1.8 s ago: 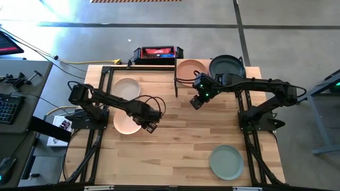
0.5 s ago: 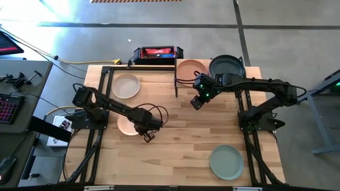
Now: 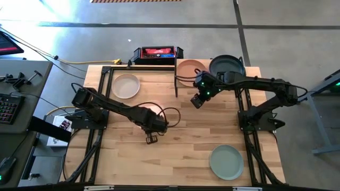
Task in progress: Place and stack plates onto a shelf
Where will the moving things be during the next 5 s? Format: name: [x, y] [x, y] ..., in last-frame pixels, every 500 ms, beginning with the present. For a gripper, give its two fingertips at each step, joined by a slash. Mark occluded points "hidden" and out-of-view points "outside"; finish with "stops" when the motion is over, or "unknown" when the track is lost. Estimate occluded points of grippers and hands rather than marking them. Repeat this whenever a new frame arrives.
light pink plate: [149, 117] [168, 104] [172, 100] [176, 96] [178, 92] [179, 91] [180, 90] [181, 89] [185, 81] [191, 69] [192, 68]
robot's left gripper: [152, 128]/[152, 128] [159, 119]/[159, 119] [161, 113]/[161, 113] [162, 107]/[162, 107] [166, 103]/[166, 103] [168, 103]/[168, 103] [169, 104]/[168, 106] [169, 97]/[168, 102] [166, 92]/[166, 96] stops
robot's right gripper: [193, 102]/[195, 101] [192, 93]/[193, 91] [192, 91]/[194, 90] [192, 90]/[194, 89] [192, 90]/[194, 89] [193, 89]/[193, 89] [193, 89]/[193, 89] [195, 86]/[195, 86] [198, 77]/[198, 77] [205, 66]/[205, 66] [207, 68]/[207, 68]

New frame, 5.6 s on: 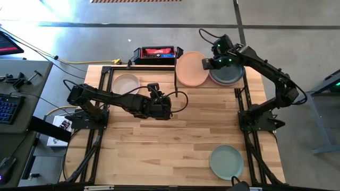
robot's left gripper: [164, 93]/[165, 97] [164, 93]/[165, 97] [164, 93]/[165, 97] [165, 97]/[166, 101] [165, 97]/[166, 101] [165, 97]/[166, 101] [164, 97]/[165, 101] [157, 102]/[159, 106] [156, 105]/[158, 109] stops
robot's right gripper: [206, 67]/[206, 67] [206, 66]/[207, 66] [204, 67]/[206, 67] [203, 81]/[205, 80] [203, 82]/[205, 81] [201, 83]/[202, 82] [203, 85]/[205, 85] [213, 116]/[214, 114] [218, 139]/[218, 137] [220, 150]/[219, 148] [218, 147]/[218, 145]

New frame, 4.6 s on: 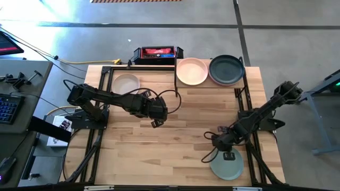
sage green plate: [226, 162] [226, 162] [226, 162] [227, 162] [227, 162] [226, 162] [220, 161] [208, 145] [201, 108] [195, 74] [194, 63]
robot's right gripper: [220, 150]/[220, 148] [218, 147]/[218, 145] [218, 147]/[217, 144] [218, 146]/[218, 144] [217, 148]/[217, 146] [218, 147]/[217, 145] [218, 146]/[218, 146] [213, 131]/[213, 131] [207, 96]/[207, 96] [211, 65]/[211, 65] [208, 60]/[208, 60]

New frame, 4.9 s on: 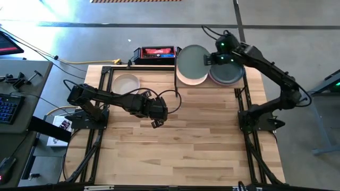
sage green plate: [194, 62] [193, 66] [192, 69] [192, 70] stops
robot's right gripper: [209, 59]/[209, 59] [208, 63]/[208, 63] [206, 64]/[206, 64] [205, 64]/[207, 64] [200, 71]/[203, 70] [203, 80]/[206, 78] [202, 81]/[205, 79] [202, 80]/[205, 79] [204, 70]/[207, 69] [204, 74]/[207, 72] [205, 76]/[208, 74]

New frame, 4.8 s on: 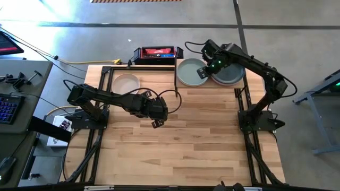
beige-grey plate: [126, 86] [126, 86] [126, 86] [126, 86] [126, 86] [126, 86] [126, 86] [125, 89] [134, 88] [150, 82] [166, 77]
robot's left gripper: [157, 106]/[159, 110] [152, 104]/[154, 108] [138, 100]/[140, 103] [133, 96]/[135, 98] [133, 93]/[135, 96] [132, 95]/[134, 98] [132, 96]/[134, 99] [132, 100]/[132, 100] [137, 102]/[137, 102] [150, 94]/[150, 94] [157, 92]/[157, 92]
robot's right gripper: [205, 75]/[208, 74] [202, 78]/[205, 76] [202, 85]/[205, 83] [204, 88]/[206, 85] [204, 88]/[206, 85] [204, 88]/[206, 85] [204, 88]/[206, 85] [204, 88]/[206, 85] [204, 88]/[206, 85] [207, 86]/[210, 84] [205, 76]/[208, 74]

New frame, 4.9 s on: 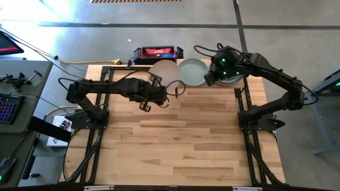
beige-grey plate: [165, 76] [170, 82] [176, 88] [180, 91] [180, 91] [182, 88] [186, 81] [190, 74] [193, 70] stops
robot's left gripper: [156, 91]/[156, 91] [162, 97]/[162, 97] [167, 102]/[167, 102] [167, 102]/[167, 102] [168, 101]/[168, 101] [170, 101]/[169, 102] stops
robot's right gripper: [206, 77]/[209, 76] [203, 77]/[206, 75] [199, 83]/[202, 82] [195, 87]/[198, 85] [195, 87]/[196, 87] [196, 87]/[196, 87] [198, 84]/[198, 84] [202, 76]/[202, 76] [209, 67]/[209, 67] stops

